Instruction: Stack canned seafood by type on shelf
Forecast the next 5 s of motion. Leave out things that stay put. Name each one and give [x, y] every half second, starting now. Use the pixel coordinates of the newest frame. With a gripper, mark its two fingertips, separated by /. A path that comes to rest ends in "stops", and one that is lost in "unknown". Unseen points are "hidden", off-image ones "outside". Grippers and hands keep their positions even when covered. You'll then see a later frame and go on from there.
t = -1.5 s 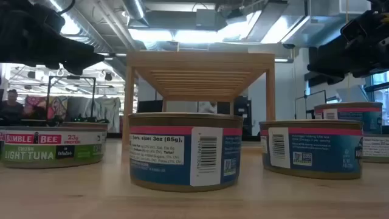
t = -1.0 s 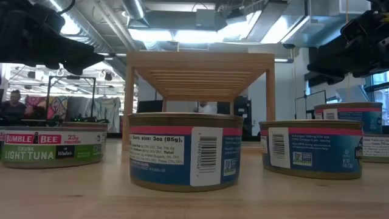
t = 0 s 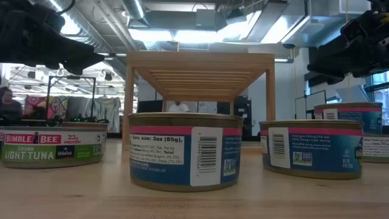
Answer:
robot's left gripper: [104, 57]/[93, 49] [104, 57]/[93, 49] [104, 57]/[93, 49] [104, 58]/[93, 49] [97, 53]/[87, 39] [92, 38]/[79, 18] [16, 44]/outside outside outside outside outside
robot's right gripper: [315, 65]/[309, 69] [315, 64]/[309, 69] [314, 60]/[308, 65] [311, 61]/[306, 66] [308, 61]/[303, 69] [308, 59]/[302, 72] stops

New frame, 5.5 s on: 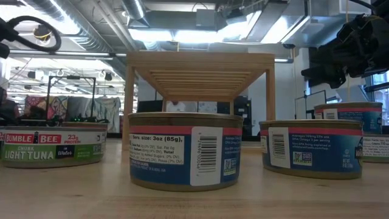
gold seafood can: hidden hidden hidden hidden hidden hidden hidden [112, 37] [160, 41] hidden hidden
robot's left gripper: outside outside outside outside outside outside [52, 58]/[42, 54] [118, 31]/[113, 31] [165, 31]/[163, 37] [188, 57]/[186, 63] [192, 67]/[189, 73]
robot's right gripper: [311, 59]/[303, 73] [311, 60]/[303, 73] [311, 60]/[303, 73] [311, 60]/[303, 73] [311, 60]/[303, 73] [311, 60]/[303, 73] [311, 60]/[303, 73] [311, 60]/[303, 73] [310, 44]/[301, 60] stops

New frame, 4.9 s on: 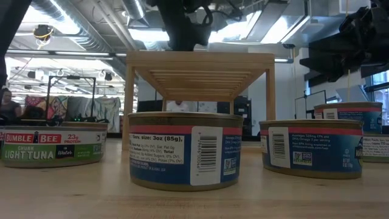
robot's left gripper: [192, 66]/[189, 73] [193, 66]/[189, 75] [197, 62]/[192, 74] [191, 64]/[184, 75] [182, 42]/[176, 52] [127, 34]/[115, 33] outside outside outside outside outside
robot's right gripper: [310, 45]/[301, 61] [310, 45]/[301, 60] [310, 45]/[301, 60] [310, 47]/[301, 63] [310, 49]/[302, 64] [310, 50]/[302, 65] [310, 54]/[302, 68] stops

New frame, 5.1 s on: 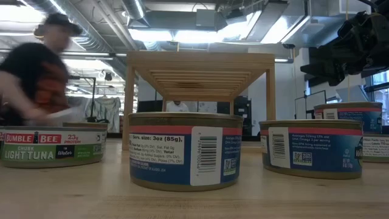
silver seafood can: hidden hidden hidden hidden [17, 51] [112, 15] [177, 21] [179, 42] hidden hidden hidden
robot's left gripper: outside outside outside outside [22, 37]/outside [124, 8]/outside [182, 15]/[179, 19] [183, 38]/[182, 43] [190, 55]/[188, 61] [191, 57]/[186, 64] [189, 58]/[184, 68]

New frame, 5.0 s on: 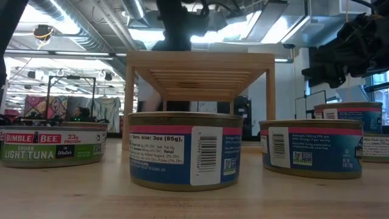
robot's left gripper: [189, 58]/[184, 68] [191, 57]/[183, 68] [195, 56]/[188, 65] [191, 59]/[183, 68] [191, 58]/[184, 65] [186, 61]/[179, 68] [185, 63]/[178, 69] [189, 55]/[183, 60] [189, 54]/[184, 60] [194, 35]/[189, 42] [199, 13]/[195, 15]
robot's right gripper: [313, 59]/[304, 72] [314, 58]/[304, 72] [314, 58]/[304, 72] [314, 58]/[304, 72] [314, 58]/[304, 72] [314, 58]/[304, 72] [314, 58]/[304, 72] [314, 58]/[304, 72] [314, 58]/[304, 72] [314, 57]/[304, 71] [321, 38]/[305, 56]

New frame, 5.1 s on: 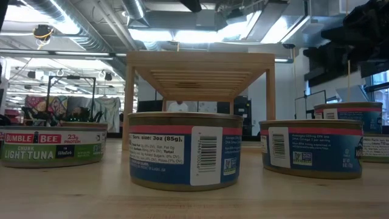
robot's left gripper: [200, 12]/[196, 12] [223, 11]/[225, 6] [227, 21]/[231, 16] [258, 35]/[259, 29] [277, 38]/[281, 38] [263, 46]/[251, 44] [187, 64]/[149, 59] [159, 76]/[97, 80] [163, 83]/[102, 94] [159, 86]/[102, 95] [157, 76]/[93, 84]
robot's right gripper: [323, 31]/[305, 49] outside/[314, 11] outside outside/[293, 4] outside/[305, 9] outside/[282, 17] [306, 1]/[267, 14] [287, 44]/[243, 37] [313, 46]/[253, 35] [313, 48]/[253, 37] [332, 42]/[261, 33]

